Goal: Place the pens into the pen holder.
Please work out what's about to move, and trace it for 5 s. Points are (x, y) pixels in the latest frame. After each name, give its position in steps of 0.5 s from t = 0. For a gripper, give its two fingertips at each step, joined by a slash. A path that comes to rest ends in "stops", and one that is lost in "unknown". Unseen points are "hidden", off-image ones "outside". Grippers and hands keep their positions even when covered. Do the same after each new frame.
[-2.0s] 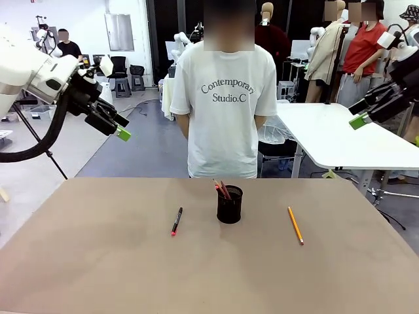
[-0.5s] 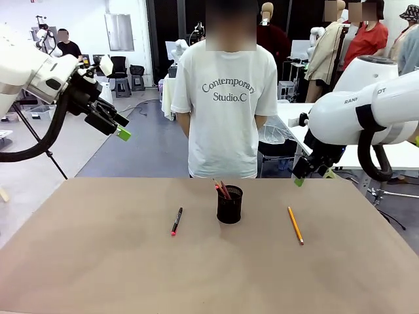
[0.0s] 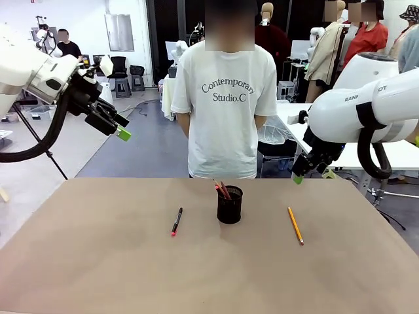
robot's right gripper: (319, 172)/(297, 181) (319, 186)/(295, 193) (307, 193)/(279, 196) (303, 196)/(277, 197) (309, 203)/(283, 202) (308, 209)/(282, 207) (310, 213)/(284, 212) (310, 214)/(284, 213) (307, 215)/(282, 214) (300, 214)/(286, 214) (294, 215)/(292, 215)

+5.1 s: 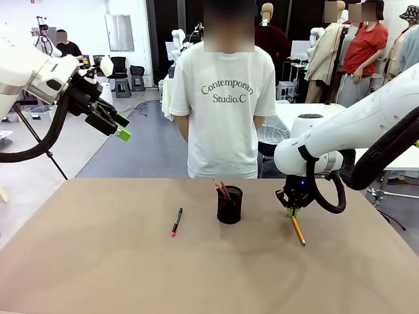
yellow pencil: (297, 226) (292, 217) (285, 204) (274, 181) (263, 162) (259, 154) (251, 147) (242, 151) (237, 161) (234, 173) (234, 178)
robot's right gripper: (294, 215)/(292, 215) (288, 213)/(286, 212) (278, 191)/(276, 191) (269, 166)/(268, 165) (258, 140)/(257, 140) (258, 138)/(257, 138) (251, 131)/(251, 131) (236, 136)/(236, 137) (233, 146)/(232, 147) (232, 159)/(231, 160) (233, 168)/(232, 169)

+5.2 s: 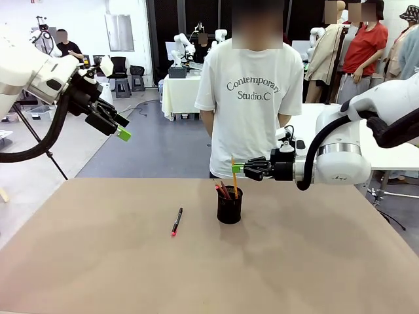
yellow pencil: (234, 181) (232, 187) (228, 194) stops
robot's right gripper: (233, 168)/(232, 169) (233, 167)/(232, 170) (236, 165)/(232, 174) (238, 165)/(234, 178) (238, 166)/(235, 179) (244, 166)/(242, 180) (268, 146)/(269, 160) (290, 128)/(293, 139) (313, 120)/(318, 128) (318, 121)/(325, 129) (318, 121)/(325, 129)

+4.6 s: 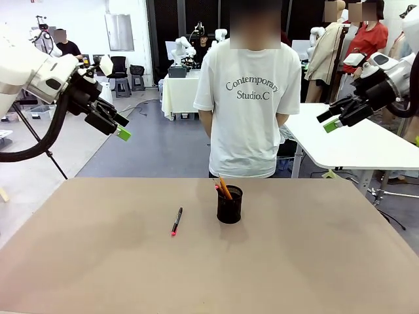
robot's left gripper: (128, 137)/(127, 123) (128, 137)/(127, 123) (128, 137)/(127, 123) (128, 137)/(127, 123) (132, 141)/(131, 129) (154, 168)/(144, 156) (164, 186)/(150, 174) (162, 184)/(149, 172) (170, 187)/(150, 177) (182, 200)/(160, 192) (184, 203)/(161, 195)

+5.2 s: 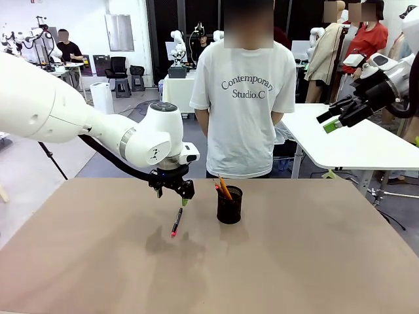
black marker with red end: (177, 222) (177, 222) (177, 222) (177, 222) (177, 222) (177, 221) (168, 224) (174, 213) (188, 187) (200, 171) (204, 166)
robot's left gripper: (184, 204)/(161, 196) (185, 205)/(162, 197) (186, 207)/(163, 201) (185, 210)/(162, 206) (183, 214)/(162, 209) (178, 212)/(168, 210) (175, 213)/(172, 212) (176, 207)/(173, 207) (193, 171)/(190, 171) (213, 151)/(211, 151) (211, 148)/(209, 148)

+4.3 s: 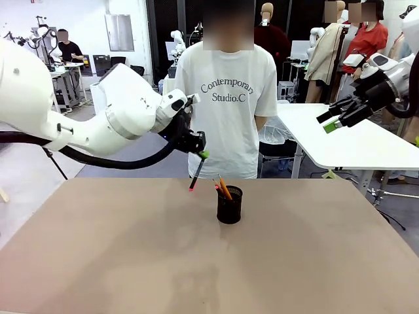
black marker with red end: (198, 173) (203, 168) (207, 163) (216, 158) (227, 157) (231, 162) (234, 165) (236, 170) (237, 173) (235, 182) (231, 198)
robot's left gripper: (205, 156)/(202, 156) (209, 146)/(208, 146) (214, 151)/(212, 151) (225, 130)/(224, 130) (234, 136)/(233, 135) (237, 145)/(236, 144) (238, 145)/(237, 144) (242, 151)/(241, 149) (239, 157)/(239, 155) (242, 156)/(241, 154) (242, 159)/(238, 150)

